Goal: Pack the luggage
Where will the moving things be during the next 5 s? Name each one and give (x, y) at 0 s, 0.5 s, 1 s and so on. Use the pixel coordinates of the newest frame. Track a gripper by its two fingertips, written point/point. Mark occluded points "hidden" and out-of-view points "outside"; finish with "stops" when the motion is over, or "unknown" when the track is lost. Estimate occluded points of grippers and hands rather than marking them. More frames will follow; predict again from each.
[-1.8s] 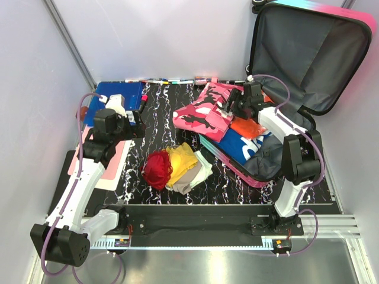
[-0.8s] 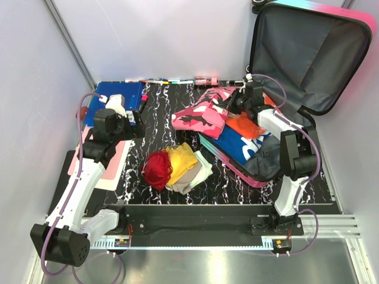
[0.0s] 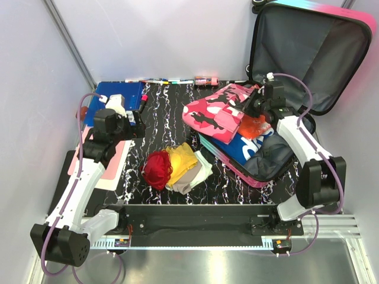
pink camouflage garment: (220, 112) (228, 117) (234, 121) (236, 123) (237, 125) (238, 126) stops
robot's right gripper: (238, 108)/(238, 108) (251, 115)/(251, 115) (255, 122)/(255, 122) (258, 126)/(258, 126) (261, 114)/(275, 121) (250, 115)/(264, 122) (246, 119)/(260, 125) (213, 112)/(227, 114) (210, 120)/(224, 120) (197, 115)/(213, 114) (171, 149)/(183, 149)

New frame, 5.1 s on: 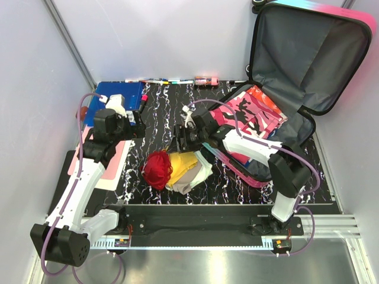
red bra: (157, 170) (157, 170) (155, 171) (158, 169) (182, 155) (207, 142) (236, 127) (271, 115) (292, 116) (295, 123) (293, 124)
robot's right gripper: (168, 152)/(179, 151) (161, 161)/(170, 160) (157, 163)/(165, 162) (158, 163)/(159, 163) (157, 160)/(157, 160) (193, 136)/(193, 136) (240, 121)/(240, 121) (279, 103)/(279, 103) (301, 103)/(301, 103) (300, 115)/(300, 115) (298, 119)/(298, 119)

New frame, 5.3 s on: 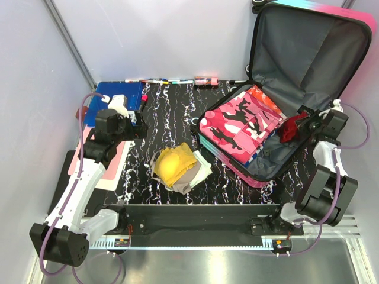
robot's right gripper: (298, 122)/(298, 122) (302, 133)/(302, 133) (301, 121)/(311, 135) (312, 117)/(322, 129) (265, 112)/(276, 119) (199, 117)/(211, 117) (175, 142)/(186, 140) (171, 151)/(184, 148) (173, 158)/(186, 155) (176, 161)/(181, 160) (178, 158)/(178, 158)

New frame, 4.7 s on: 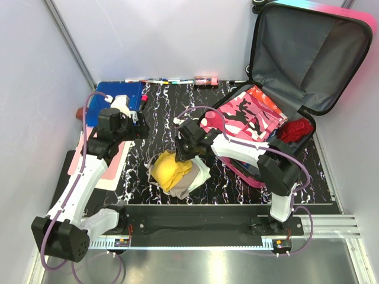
yellow bra: (170, 169) (170, 167) (175, 157) (199, 142) (230, 133) (257, 132) (273, 134) (276, 136) (283, 140) (285, 141) (282, 140)
robot's right gripper: (177, 160)/(179, 160) (176, 155)/(176, 155) (176, 147)/(176, 147) (205, 130)/(205, 130) (245, 124)/(245, 124) (279, 127)/(279, 127) (295, 137)/(295, 137) (299, 139)/(299, 139) (303, 140)/(303, 140) (300, 141)/(300, 141) (291, 142)/(291, 142)

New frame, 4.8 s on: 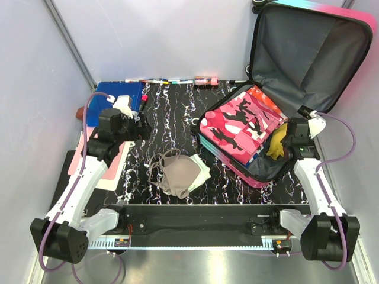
robot's right gripper: (292, 141)/(292, 141) (292, 145)/(292, 145) (290, 137)/(303, 150) (292, 135)/(297, 139) (287, 139)/(296, 146) (282, 140)/(293, 150) (277, 137)/(290, 149) (276, 141)/(290, 154) (261, 133)/(273, 141) (210, 141)/(221, 143) (193, 155)/(204, 157)

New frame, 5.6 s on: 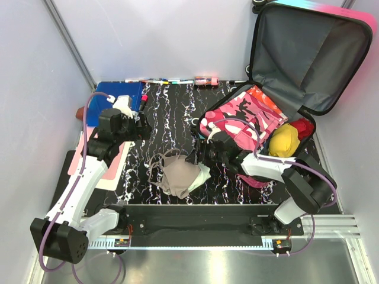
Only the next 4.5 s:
taupe bra: (177, 175) (177, 175) (176, 177) (175, 174) (174, 171) (172, 167) (184, 147) (221, 123) (245, 119) (205, 120)
robot's right gripper: (187, 159)/(198, 159) (186, 162)/(198, 161) (188, 171)/(201, 170) (191, 171)/(199, 170) (195, 171)/(195, 171) (186, 154)/(186, 154) (194, 134)/(194, 134) (236, 107)/(236, 107) (267, 106)/(267, 106) (200, 114)/(200, 114)

